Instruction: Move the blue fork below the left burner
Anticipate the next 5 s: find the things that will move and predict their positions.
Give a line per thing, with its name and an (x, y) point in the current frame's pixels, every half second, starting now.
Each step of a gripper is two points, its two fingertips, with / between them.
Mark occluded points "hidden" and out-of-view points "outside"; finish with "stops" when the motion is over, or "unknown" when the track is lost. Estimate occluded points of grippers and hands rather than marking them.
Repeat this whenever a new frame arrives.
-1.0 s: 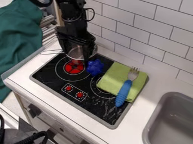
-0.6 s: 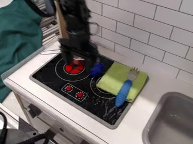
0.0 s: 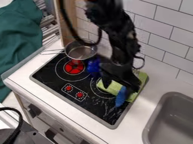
blue-handled fork: (126, 87) (126, 87) (125, 87) (124, 87) (120, 86) (118, 87) (117, 70) (91, 68) (64, 69) (59, 72) (57, 77)
folded light green cloth: (122, 81) (122, 81) (121, 81) (120, 81) (119, 80) stops
black robot gripper: (106, 87)/(128, 97) (112, 85)/(133, 95) (109, 81)/(130, 90) (108, 82)/(129, 91) (115, 85)/(125, 90) (114, 86)/(123, 91) (112, 70)/(122, 75) (85, 67)/(96, 72) (58, 69)/(67, 73) (52, 70)/(62, 76) (49, 73)/(62, 80)

